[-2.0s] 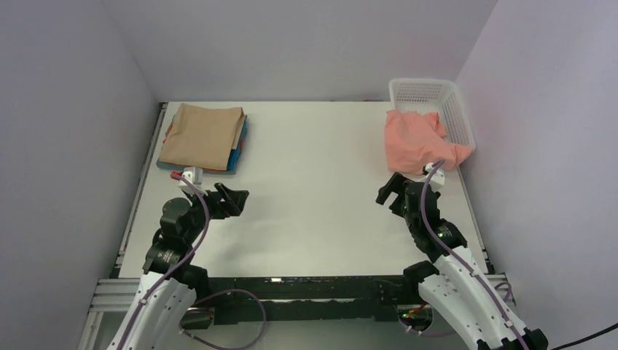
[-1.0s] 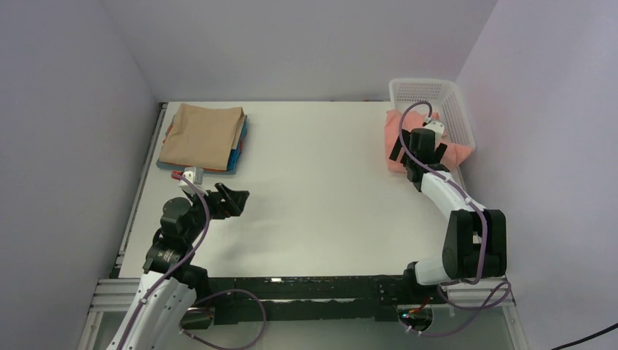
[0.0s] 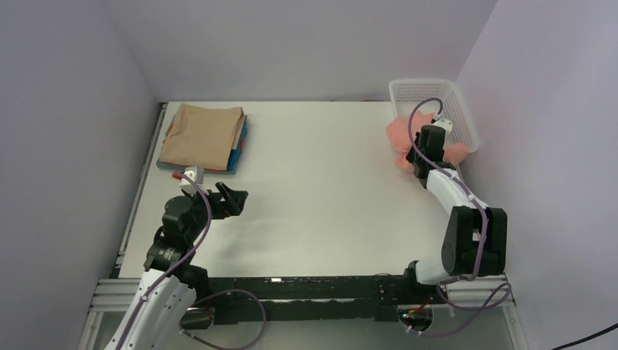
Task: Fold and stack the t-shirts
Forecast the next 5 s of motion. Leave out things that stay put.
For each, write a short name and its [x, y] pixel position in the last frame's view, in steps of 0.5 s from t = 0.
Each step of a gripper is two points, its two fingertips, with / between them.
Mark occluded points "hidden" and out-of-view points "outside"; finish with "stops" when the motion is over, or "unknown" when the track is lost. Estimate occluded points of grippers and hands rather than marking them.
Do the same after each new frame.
salmon pink t-shirt: [423, 143] [427, 128] [393, 99] [307, 165] [323, 193] [323, 194] [323, 194] [323, 194] [322, 192] [318, 185] [295, 155]
robot's left gripper: [223, 194]/[246, 192] [223, 194]/[246, 192] [223, 194]/[246, 192] [221, 194]/[244, 191] [232, 209]/[253, 202] [263, 222]/[283, 221] [284, 218]/[284, 218] [280, 217]/[280, 217] [275, 213]/[275, 213] [249, 185]/[249, 185] [194, 123]/[194, 123]
robot's right gripper: [414, 152]/[416, 152] [426, 107]/[428, 108] [383, 67]/[385, 66] [339, 118]/[341, 117] [367, 176]/[396, 180] [365, 196]/[393, 201] [354, 197]/[377, 202] [353, 198]/[363, 200] [366, 192]/[367, 193] [380, 171]/[381, 171] [406, 115]/[407, 115]

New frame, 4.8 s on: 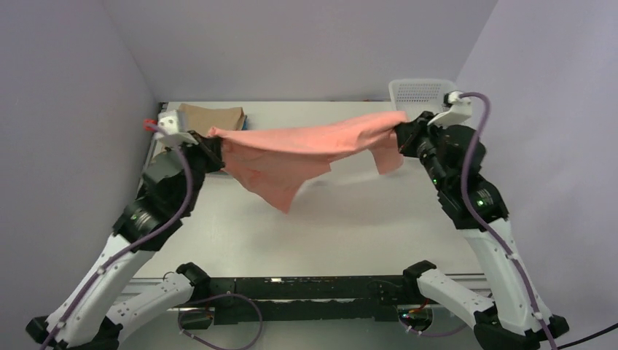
salmon pink t-shirt: [296, 153] [291, 160] [277, 186] [287, 192] [295, 198] [296, 198] [300, 187] [302, 179] stops
robot's left gripper: [219, 136]/[219, 136] [183, 118]/[183, 118] [174, 170]/[174, 170] [207, 138]/[208, 138] [231, 159]/[257, 154] [256, 219]/[281, 217] [267, 194]/[290, 189] [257, 192]/[282, 188] [221, 225]/[246, 216] [234, 212]/[248, 207] [248, 214]/[254, 213]
robot's right gripper: [398, 124]/[399, 125] [399, 118]/[401, 118] [388, 179]/[390, 179] [380, 164]/[382, 164] [358, 169]/[385, 174] [349, 201]/[373, 207] [341, 192]/[365, 199] [349, 181]/[375, 187] [361, 202]/[387, 209] stops

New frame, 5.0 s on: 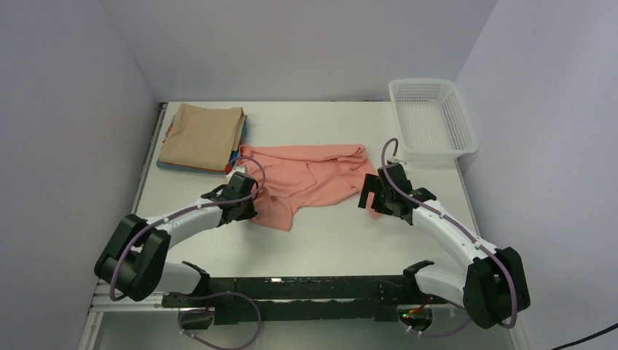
salmon pink t-shirt: [299, 179] [299, 180] [298, 182] [298, 183] [302, 171] [265, 170] [277, 179] [288, 153] [285, 106] [290, 131] [292, 159]
robot's left gripper: [249, 213]/[252, 213] [246, 221]/[246, 221] [240, 224]/[240, 224] [240, 221]/[240, 221] [215, 148]/[215, 148] [129, 109]/[129, 109] [109, 109]/[109, 109] [188, 54]/[188, 54] [169, 6]/[169, 6] [236, 152]/[236, 152] [249, 204]/[249, 204]
robot's right gripper: [361, 202]/[388, 209] [362, 209]/[387, 214] [365, 211]/[381, 215] [373, 217]/[374, 217] [374, 153]/[375, 154] [416, 114]/[416, 114] [435, 108]/[436, 108] [402, 96]/[403, 96] [425, 42]/[425, 42] [386, 140]/[387, 140] [384, 188]/[385, 189]

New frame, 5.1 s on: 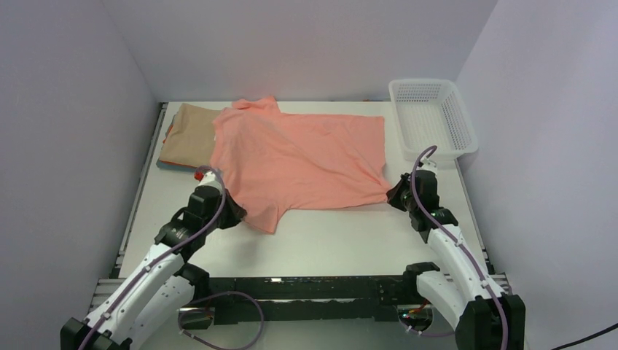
salmon pink t-shirt: [292, 161] [295, 169] [299, 177] stops
robot's left gripper: [245, 211]/[245, 211] [237, 240]/[237, 240] [223, 267]/[247, 252] [237, 220]/[261, 210] [241, 221]/[264, 210] [239, 224]/[261, 211] [223, 242]/[247, 229] [224, 268]/[239, 260] [240, 255]/[240, 255] [245, 244]/[245, 244] [251, 231]/[251, 231]
robot's right gripper: [389, 193]/[390, 193] [397, 203]/[399, 204] [393, 215]/[417, 232] [377, 192]/[401, 205] [372, 197]/[395, 210] [391, 202]/[413, 220] [393, 202]/[415, 220] [393, 205]/[415, 224] [397, 207]/[417, 227] [394, 219]/[408, 238] [399, 226]/[400, 228]

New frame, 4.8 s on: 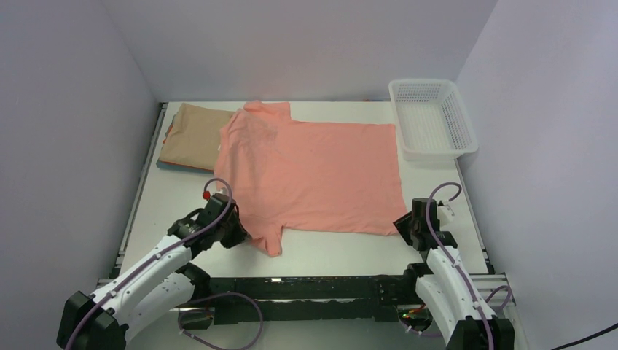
salmon pink t-shirt: [302, 176] [303, 174] [302, 165] [303, 159] [303, 157] [303, 157] [303, 157] [303, 157] [313, 184] [313, 203] [311, 214]
robot's left gripper: [250, 237]/[250, 237] [252, 222]/[252, 222] [242, 180]/[242, 180] [238, 162]/[238, 162] [239, 151]/[239, 151] [230, 143]/[254, 135] [257, 162]/[281, 158] [267, 182]/[290, 178] [278, 214]/[302, 212] [273, 251]/[298, 250] [249, 231]/[275, 226]
robot's right gripper: [397, 222]/[402, 230] [400, 221]/[400, 221] [400, 200]/[401, 200] [400, 182]/[400, 182] [398, 172]/[398, 172] [391, 156]/[405, 169] [357, 170]/[380, 182] [353, 179]/[376, 189] [366, 203]/[390, 214] [373, 224]/[397, 239] [375, 207]/[400, 221]

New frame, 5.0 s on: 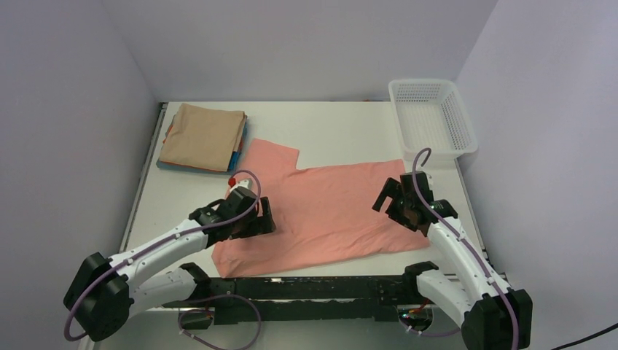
robot's left gripper: [248, 231]/[274, 226] [243, 223]/[268, 217] [242, 214]/[267, 210] [252, 248]/[276, 247] [238, 241]/[263, 235] [237, 251]/[261, 240] [235, 265]/[258, 252] [239, 212]/[266, 205] [247, 123]/[273, 123] [250, 130]/[273, 132] [252, 137]/[274, 136]
robot's right gripper: [374, 206]/[399, 220] [372, 215]/[396, 228] [376, 220]/[401, 233] [376, 220]/[401, 234] [377, 220]/[402, 234] [379, 227]/[402, 244] [382, 233]/[405, 253] [382, 202]/[406, 220] [378, 191]/[403, 204] [380, 194]/[405, 207] [382, 195]/[407, 209]

